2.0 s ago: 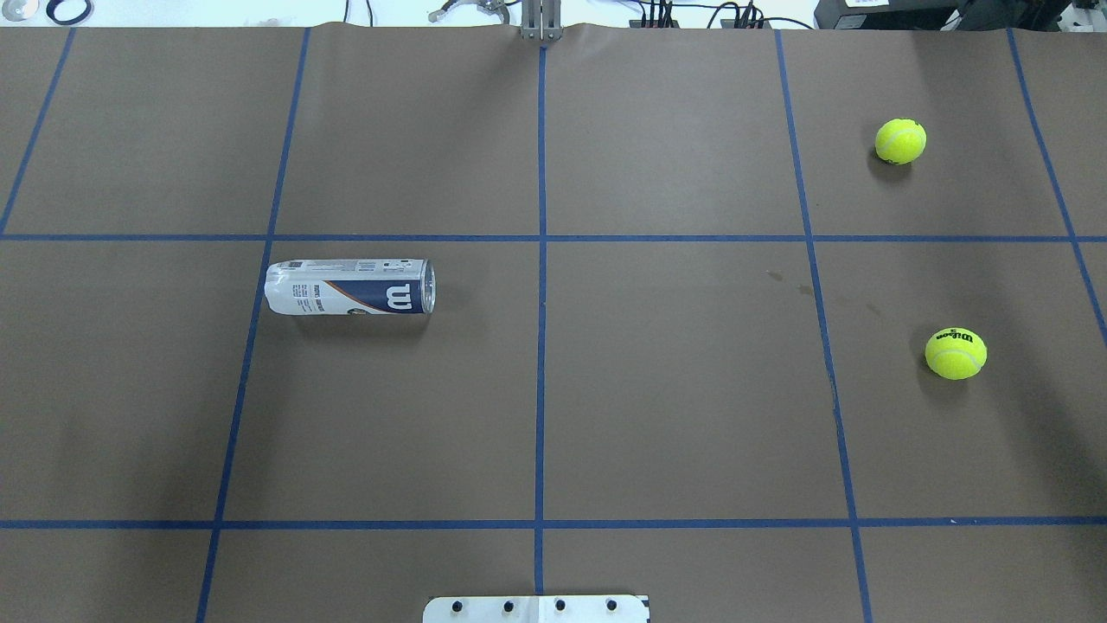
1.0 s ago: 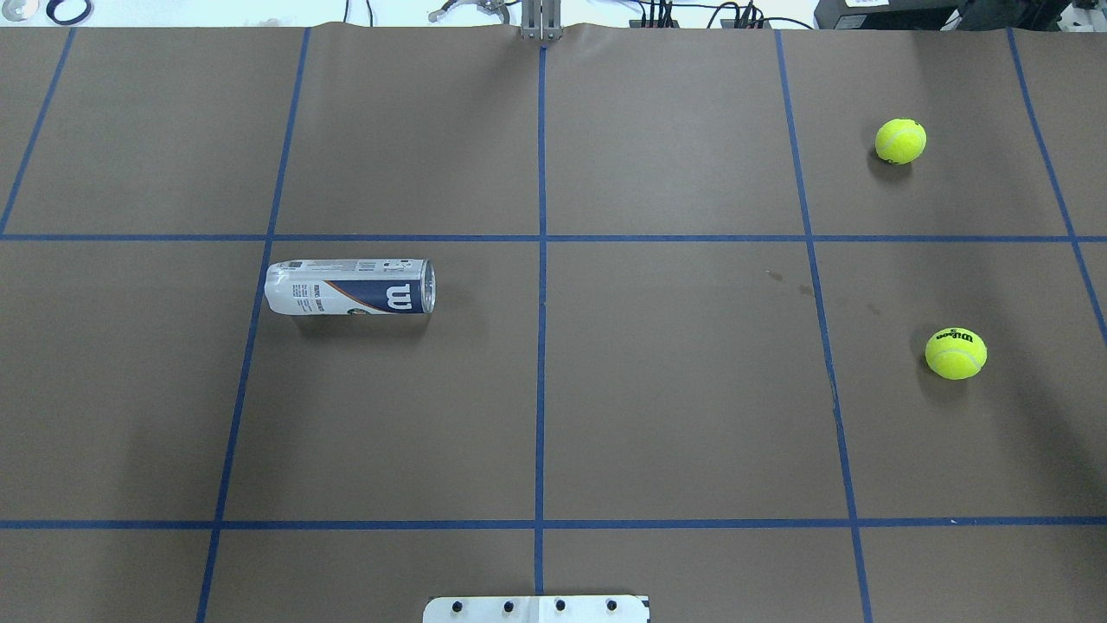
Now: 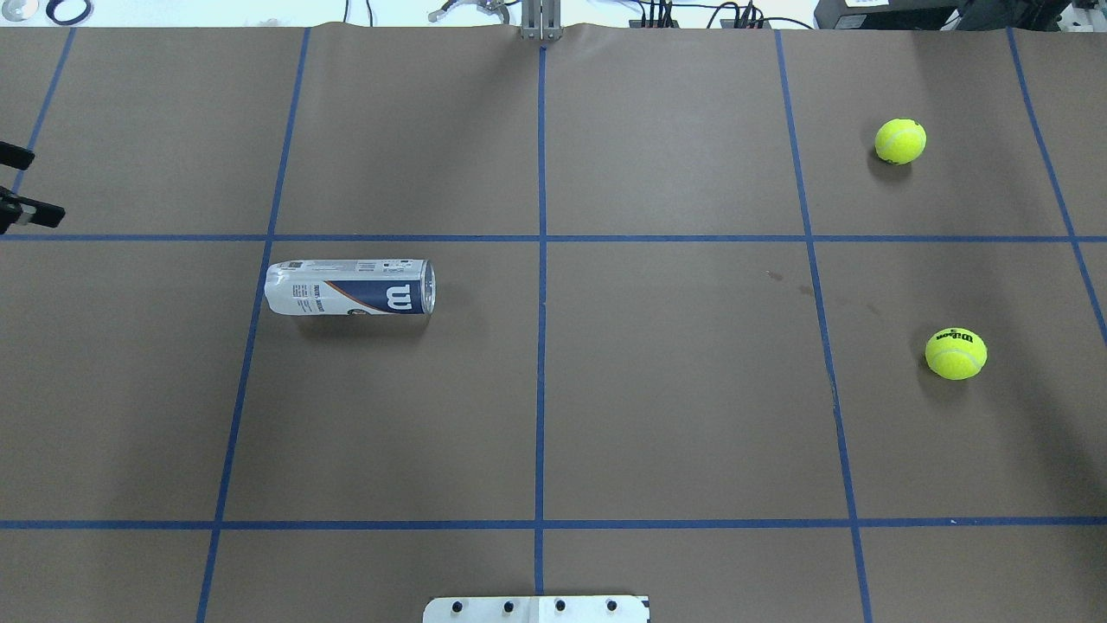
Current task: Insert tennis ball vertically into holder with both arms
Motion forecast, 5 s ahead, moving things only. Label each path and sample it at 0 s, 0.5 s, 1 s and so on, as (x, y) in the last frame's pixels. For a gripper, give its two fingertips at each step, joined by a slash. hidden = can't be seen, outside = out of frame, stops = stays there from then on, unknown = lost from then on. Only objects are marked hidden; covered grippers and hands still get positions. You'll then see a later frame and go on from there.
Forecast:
robot's left gripper: (31, 165)/(58, 219) (244, 172)/(256, 233) (394, 210)/(402, 275) (424, 212)/(424, 278) (436, 233)/(438, 298) (440, 244)/(437, 309) (434, 250)/(430, 314) stops

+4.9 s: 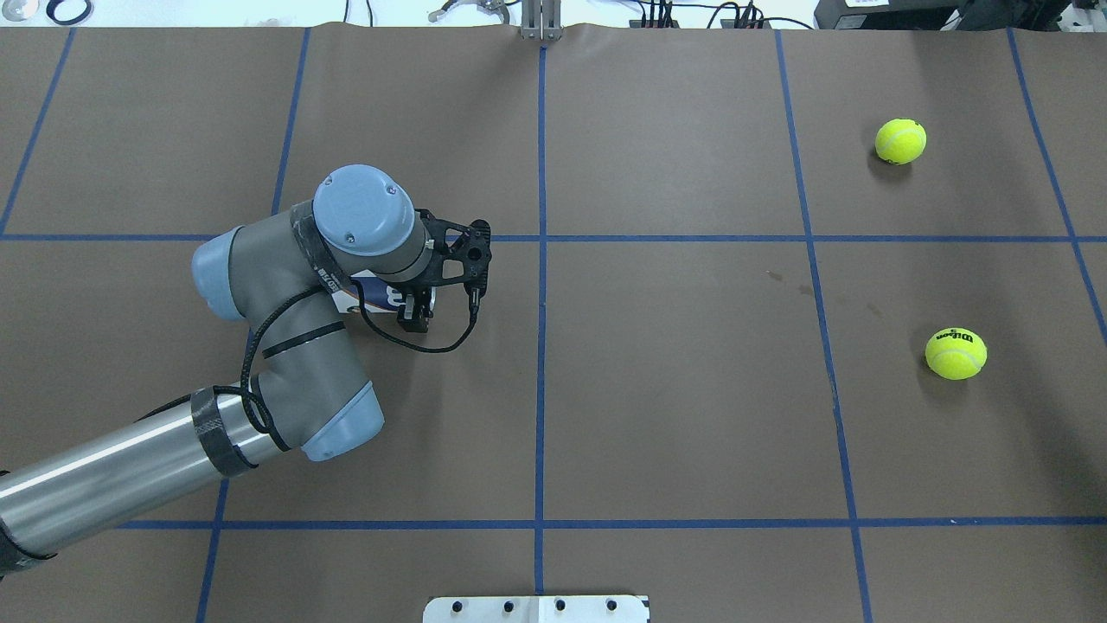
clear tennis ball can: (353, 286) (359, 282) (395, 269) (477, 253) (521, 236) (538, 246) (540, 264) (541, 281) (541, 298) stops
robot's left gripper: (430, 253)/(424, 313) (432, 258)/(426, 309) (458, 236)/(455, 290) (527, 187)/(545, 246) (549, 154)/(579, 212) (537, 169)/(568, 225) (536, 211)/(568, 266) (535, 228)/(566, 282) stops
robot's right gripper: outside outside outside outside outside outside outside (1058, 251)/outside (970, 315)/(1038, 312) (953, 342)/(1020, 337) (932, 352)/(999, 345)

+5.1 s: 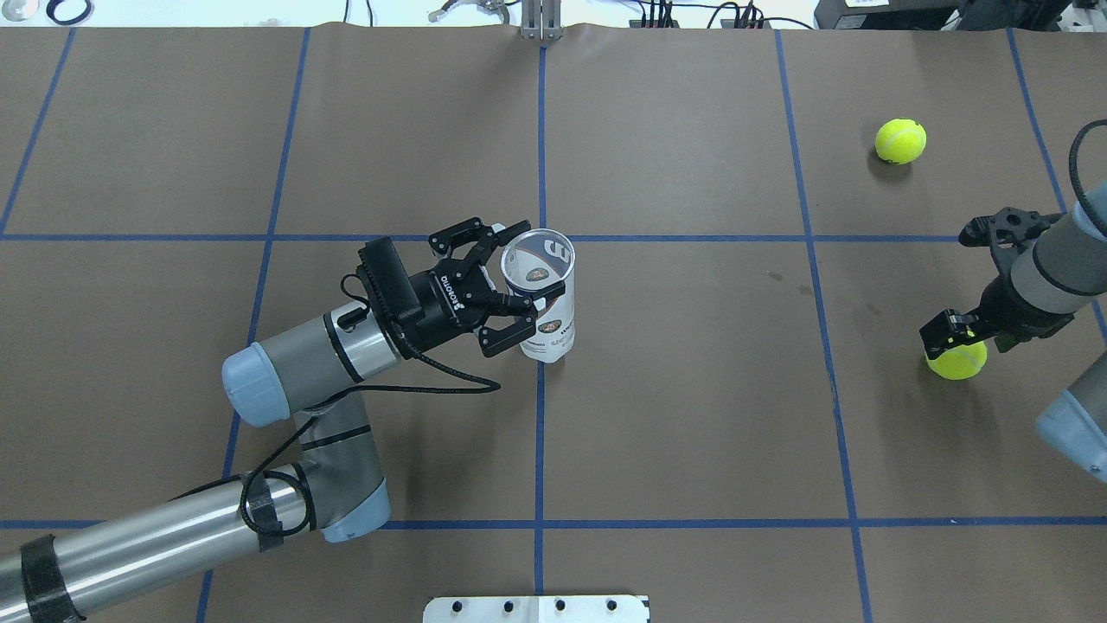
yellow tennis ball: (955, 353) (954, 353) (934, 335) (893, 299) (798, 246) (699, 213) (611, 221) (548, 238) (534, 251) (531, 262) (531, 272)
robot's left gripper: (532, 228)/(563, 282) (532, 228)/(563, 282) (527, 231)/(558, 285) (525, 232)/(555, 287) (527, 235)/(557, 291) (530, 244)/(560, 300) (532, 249)/(562, 305) stops
robot's right gripper: (931, 353)/(997, 346) (930, 356)/(986, 350) (917, 345)/(963, 340) (871, 297)/(918, 298) (778, 240)/(825, 252) (672, 199)/(723, 225) (578, 209)/(632, 239) (518, 225)/(573, 254) (507, 238)/(562, 265) (502, 252)/(557, 278) (504, 259)/(558, 284)

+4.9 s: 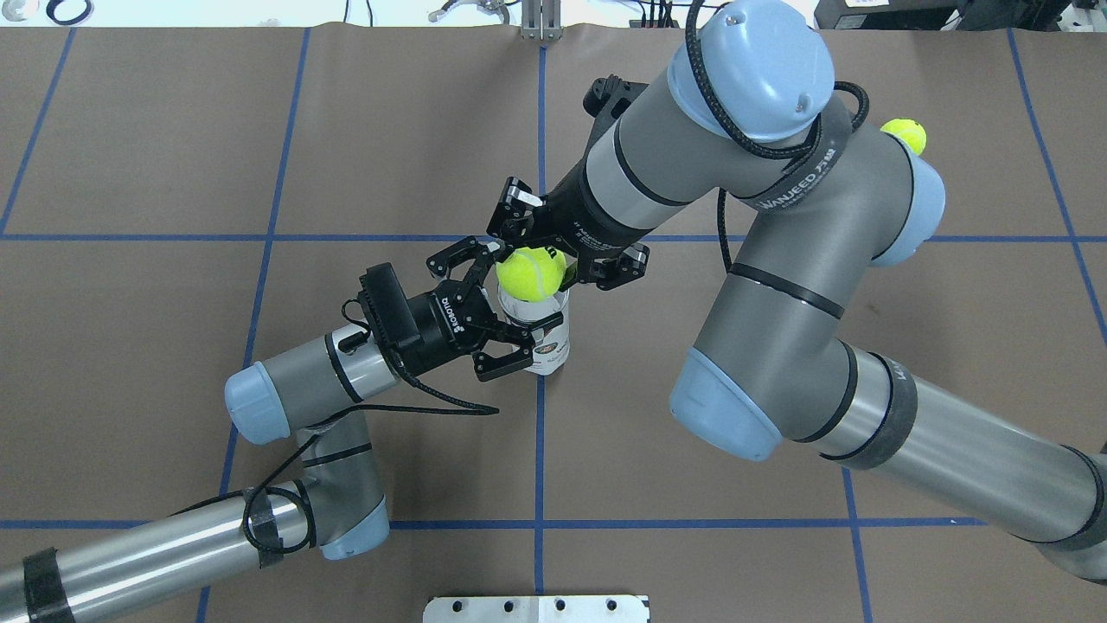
yellow tennis ball: (531, 270) (534, 283) (540, 301) (547, 319) (552, 333) stops
robot's right gripper: (504, 258)/(558, 283) (499, 255)/(569, 288) (496, 254)/(573, 289) (517, 245)/(592, 281) (618, 214)/(690, 253) (710, 189)/(780, 222) (783, 158)/(850, 186) (848, 132)/(914, 151) (886, 120)/(951, 125) (879, 136)/(942, 135) (874, 144)/(934, 141)

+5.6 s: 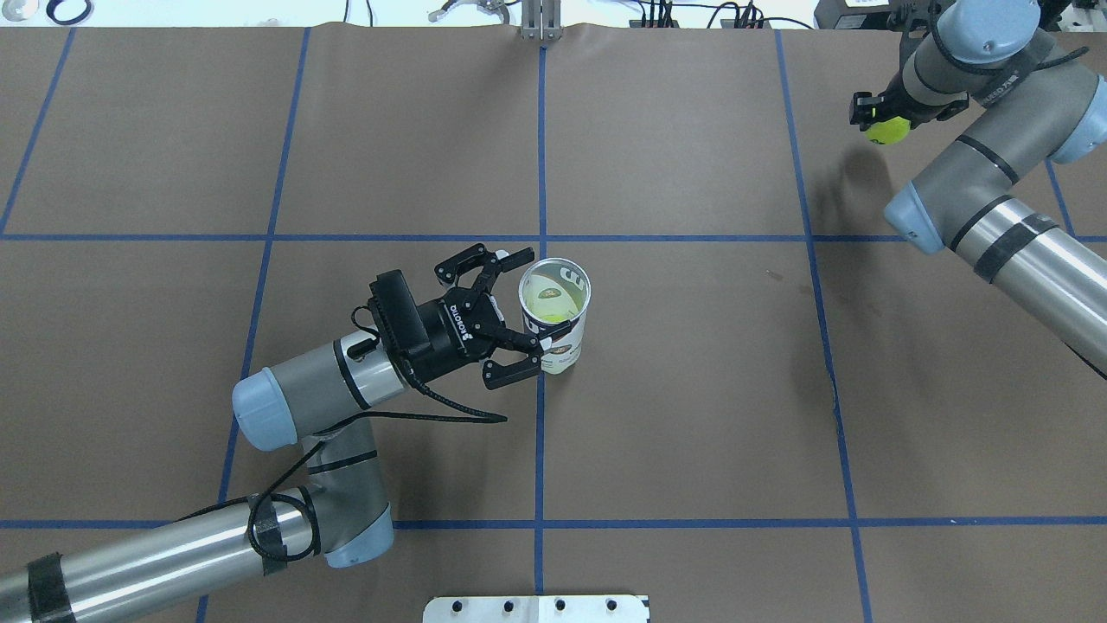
yellow tennis ball: (886, 123) (853, 114) (770, 159) (631, 218) (565, 249) (553, 265) (553, 283) (553, 302) (554, 311) stops
robot's left gripper: (536, 255)/(570, 322) (540, 257)/(572, 319) (540, 258)/(572, 318) (540, 258)/(572, 318) (540, 257)/(572, 318) (540, 257)/(572, 318) (540, 257)/(572, 318) (540, 257)/(572, 318) (540, 257)/(572, 318) (527, 247)/(563, 316) (437, 220)/(480, 284)
robot's right gripper: (864, 126)/(908, 124) (822, 111)/(871, 117) (725, 160)/(778, 179) (594, 209)/(649, 238) (534, 240)/(590, 268) (521, 248)/(577, 274) (519, 256)/(574, 281) (516, 256)/(582, 285) (512, 251)/(590, 286) (552, 230)/(629, 265) (630, 203)/(706, 232)

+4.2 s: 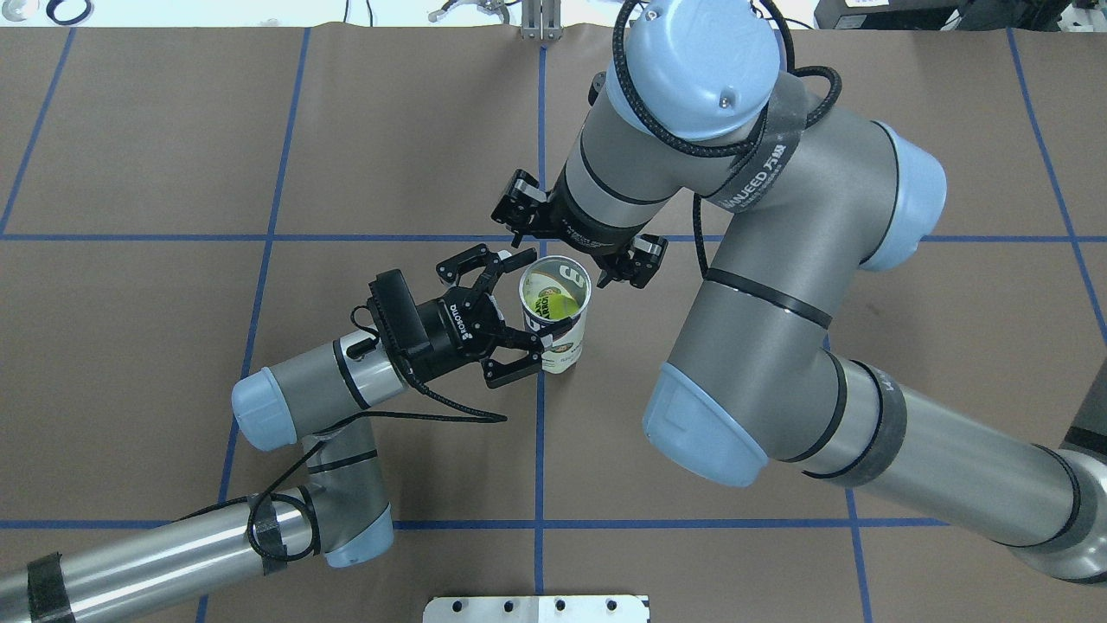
robot's left gripper: (539, 255)/(571, 317) (505, 241)/(541, 309) (393, 197)/(444, 253) (264, 131)/(334, 168) (179, 98)/(253, 123) (100, 67)/(172, 91) (6, 92)/(73, 97) outside/(11, 143) outside outside outside
robot's right gripper: (522, 244)/(599, 280) (581, 217)/(657, 252) (663, 195)/(739, 220) (760, 165)/(836, 179) (863, 147)/(939, 152) (915, 148)/(988, 150) (982, 141)/(1052, 143) (1045, 146)/outside (1099, 162)/outside outside outside

